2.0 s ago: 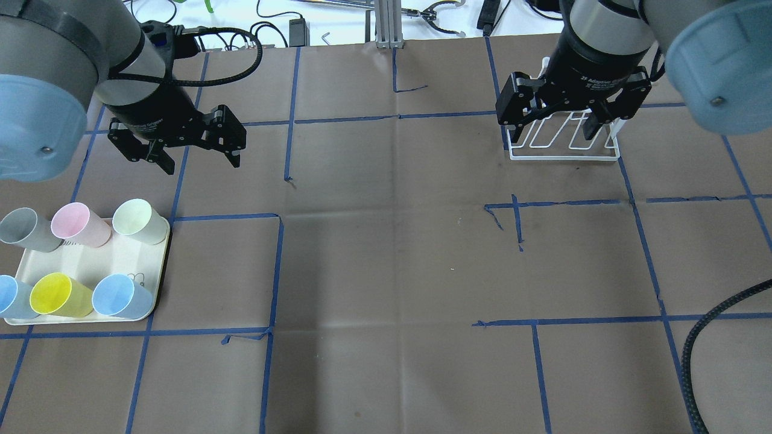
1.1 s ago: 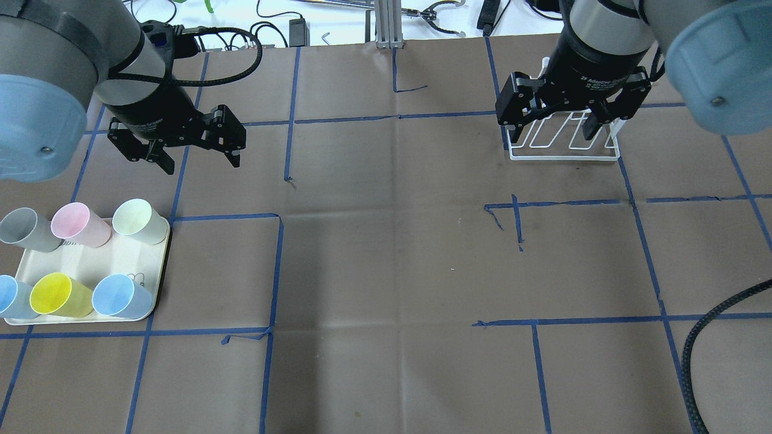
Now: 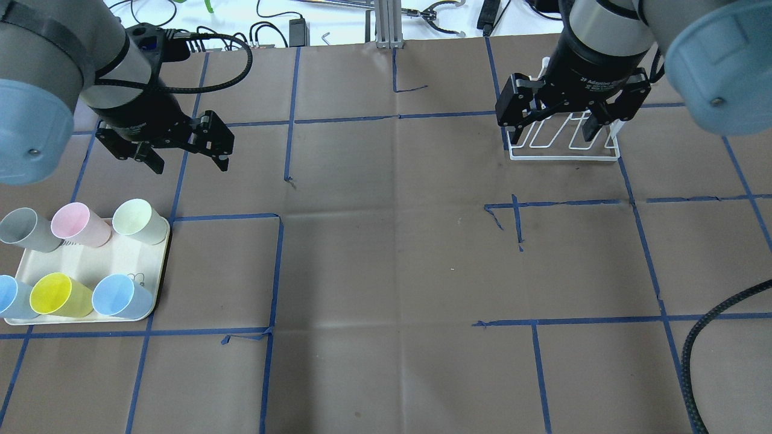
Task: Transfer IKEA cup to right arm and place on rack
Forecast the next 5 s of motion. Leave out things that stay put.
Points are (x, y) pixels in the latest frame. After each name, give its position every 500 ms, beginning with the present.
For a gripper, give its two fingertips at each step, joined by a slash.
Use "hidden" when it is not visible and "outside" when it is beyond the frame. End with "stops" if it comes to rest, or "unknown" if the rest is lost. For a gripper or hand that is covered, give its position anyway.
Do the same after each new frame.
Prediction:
white cup: (140, 222) (140, 222) (140, 222) (140, 222) (140, 222) (138, 223) (137, 223) (135, 224) (115, 206) (100, 176) (143, 147)
robot's left gripper: (131, 167)/(189, 164) (59, 172)/(118, 168) (62, 174)/(117, 171) (81, 184)/(131, 180) (109, 214)/(154, 210) (127, 230)/(171, 226) (135, 228)/(164, 226) (146, 223)/(148, 223) (121, 206)/(122, 206) (94, 169)/(96, 169) (155, 138)/(157, 138)
robot's right gripper: (514, 142)/(581, 140) (513, 144)/(580, 142) (500, 134)/(564, 134) (464, 117)/(520, 122) (445, 110)/(494, 134) (428, 107)/(463, 144) (416, 105)/(441, 152) (425, 115)/(448, 161) (427, 114)/(449, 159) (427, 113)/(449, 158) (431, 103)/(453, 149)

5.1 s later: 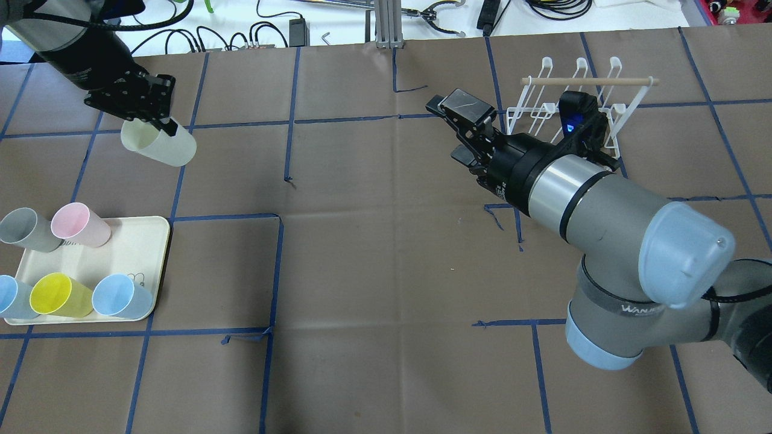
white cup: (158, 141) (239, 83) (291, 85) (339, 98) (369, 117) (380, 126) stops
robot's left gripper: (173, 131)/(174, 131) (244, 73)/(245, 73) (305, 69)/(306, 69) (353, 103)/(354, 104) (376, 135)/(377, 135) (386, 144)/(387, 145) stops
robot's right gripper: (432, 102)/(454, 148) (440, 99)/(461, 145) (448, 99)/(455, 154) (453, 98)/(451, 157) (449, 106)/(446, 164) (430, 115)/(433, 171) (410, 118)/(417, 174) (399, 105)/(407, 160) (386, 99)/(396, 154) (379, 98)/(389, 150) (378, 102)/(387, 147)

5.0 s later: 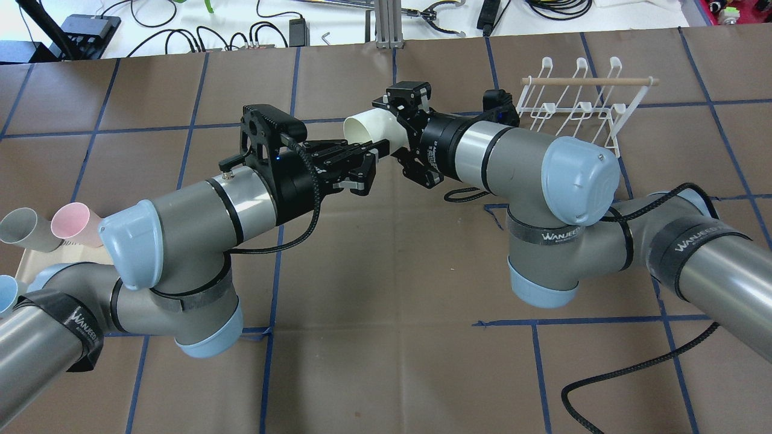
white cup: (379, 130) (378, 129) (378, 128) (416, 88) (452, 54) (489, 33) (536, 11) (553, 18) (556, 44) (548, 62) (538, 79)
robot's left gripper: (386, 145)/(387, 145) (380, 140)/(391, 145) (359, 134)/(395, 148) (311, 124)/(352, 134) (259, 106)/(301, 103) (224, 112)/(274, 102) (185, 161)/(246, 154) (154, 192)/(221, 186) (90, 237)/(157, 231) (31, 295)/(99, 289) (51, 288)/(110, 281)
robot's right gripper: (378, 101)/(387, 148) (378, 103)/(386, 142) (378, 101)/(386, 140) (399, 60)/(406, 100) (458, 22)/(472, 56) outside/(524, 17) outside outside (550, 19)/(582, 23) (541, 33)/(573, 37) (534, 34)/(576, 38)

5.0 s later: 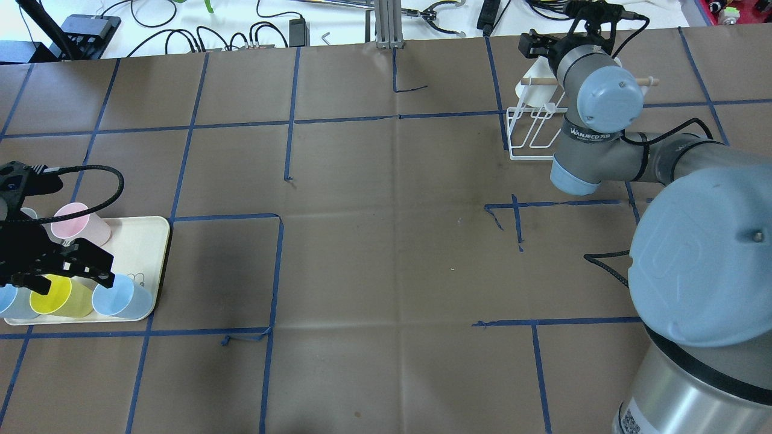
light blue cup: (123, 297) (123, 297) (123, 297) (123, 297) (110, 276) (96, 254) (82, 231) (92, 193) (141, 136) (238, 69) (292, 68)
robot's left gripper: (48, 289)/(108, 282) (83, 280)/(135, 275) (109, 287)/(157, 283) (118, 299)/(164, 296) (120, 303)/(149, 301) (128, 297)/(129, 297) (99, 245)/(100, 245) (108, 170)/(110, 170) (181, 117)/(182, 117) (250, 50)/(251, 50) (301, 58)/(302, 58)
robot's right gripper: (534, 34)/(575, 38) (534, 26)/(579, 31) outside outside outside/(524, 13) outside/(486, 45) (476, 1)/(472, 62) (479, 12)/(473, 70) (479, 14)/(473, 72) (479, 13)/(473, 71) (480, 5)/(474, 64)

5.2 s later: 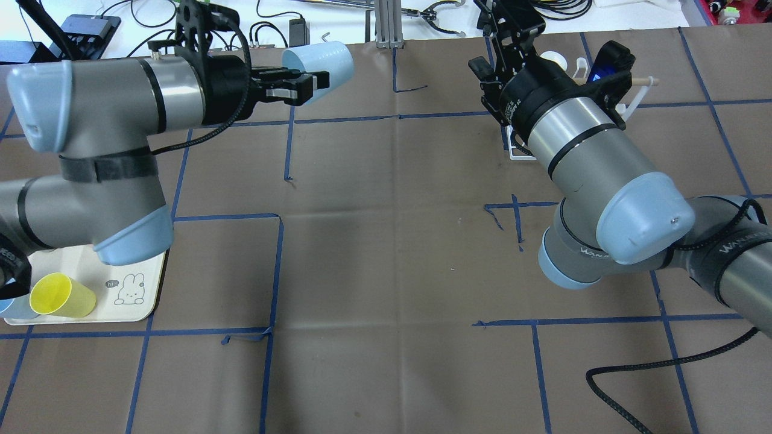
light blue cup: (318, 68) (343, 82) (366, 92) stops
robot's left gripper: (326, 78)/(327, 79) (356, 103)/(358, 104) (374, 111)/(375, 112) (376, 112)/(377, 112) (377, 112)/(378, 113) (377, 112)/(378, 113) (377, 112)/(378, 113) (377, 113)/(378, 113) (377, 112)/(378, 113) (377, 112)/(378, 113) (372, 108)/(382, 114)
robot's right gripper: outside/(475, 57) (471, 8)/(467, 68) (454, 33)/(454, 91) (424, 56)/(430, 114) (410, 62)/(418, 120) (389, 66)/(401, 122) (370, 64)/(383, 119) (360, 66)/(375, 120) (359, 70)/(372, 116) stops

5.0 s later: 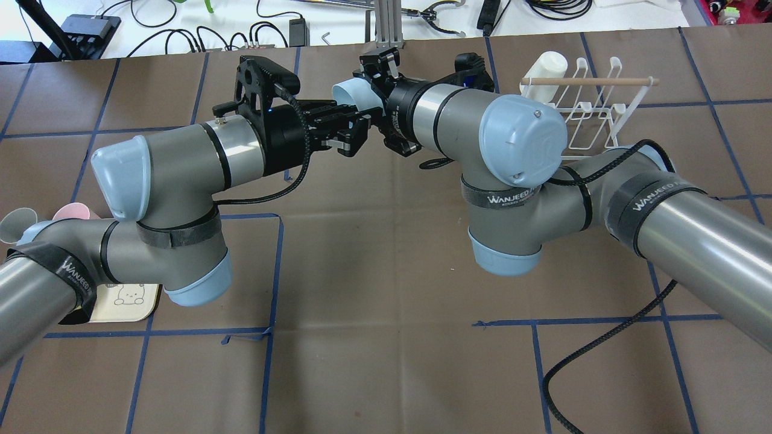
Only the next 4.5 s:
light blue cup: (368, 96) (382, 87) (396, 77) (452, 56) (523, 30) (570, 20) (618, 10) (639, 13) (631, 29) (608, 73)
robot's left gripper: (373, 109)/(381, 113) (347, 99)/(382, 117) (277, 91)/(317, 103) (228, 99)/(271, 97) (212, 135)/(261, 127) (186, 166)/(246, 161) (164, 168)/(227, 164) (154, 166)/(217, 161) (162, 169)/(224, 162) (176, 170)/(239, 165)
robot's right gripper: (359, 74)/(371, 115) (357, 74)/(368, 115) (375, 61)/(385, 102) (434, 30)/(446, 68) (514, 4)/(535, 33) outside/(611, 4) outside/(655, 4) (615, 14)/(649, 17) (609, 29)/(642, 32) (604, 33)/(646, 38)

